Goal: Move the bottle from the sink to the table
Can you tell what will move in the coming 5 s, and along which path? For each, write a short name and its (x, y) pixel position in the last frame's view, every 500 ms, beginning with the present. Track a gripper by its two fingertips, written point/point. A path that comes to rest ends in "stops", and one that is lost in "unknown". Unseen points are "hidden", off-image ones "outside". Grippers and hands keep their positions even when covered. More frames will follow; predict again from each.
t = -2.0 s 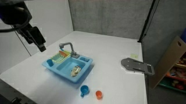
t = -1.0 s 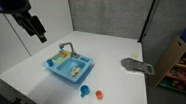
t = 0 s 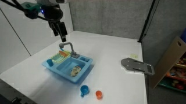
gripper: (64, 42)/(57, 36) (71, 46)/(64, 41) (76, 52)/(70, 47) (78, 57)/(72, 51) (78, 57)/(72, 52) (79, 61)/(73, 55) (80, 66)/(74, 60) (80, 67)/(74, 62) (79, 69)/(72, 64) (78, 70)/(71, 66) (77, 71)/(70, 66)

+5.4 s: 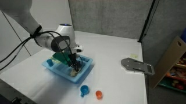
small cream toy bottle: (76, 71) (75, 71) (75, 70) (77, 67) (80, 63) (83, 60) (88, 62) (93, 64) (95, 73) (96, 78) (96, 78)
gripper: (77, 71)/(70, 67) (77, 72)/(70, 67) (76, 72)/(73, 70) (77, 69)/(75, 67) (79, 65)/(77, 63) (85, 63)/(82, 61) (91, 63)/(89, 61) (95, 68)/(93, 66) (96, 77)/(94, 75) (97, 82)/(96, 79) (97, 83)/(95, 80)

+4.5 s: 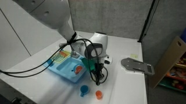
small cream toy bottle: (96, 78) (96, 78) (96, 79) (96, 82) stops
gripper: (97, 82)/(96, 79) (97, 83)/(95, 80) (98, 83)/(96, 81) (97, 86)/(95, 83) (98, 87)/(94, 82) (102, 86)/(96, 78) (103, 83)/(97, 75) (99, 79)/(92, 72) (92, 75)/(85, 69) (87, 72)/(79, 66) (83, 65)/(74, 60)

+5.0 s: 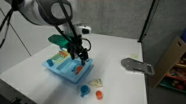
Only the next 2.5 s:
gripper: (83, 65)/(74, 60) (81, 63)/(71, 58) (81, 63)/(71, 59) (77, 57)/(67, 53) (67, 48)/(56, 44) (55, 42)/(44, 38)

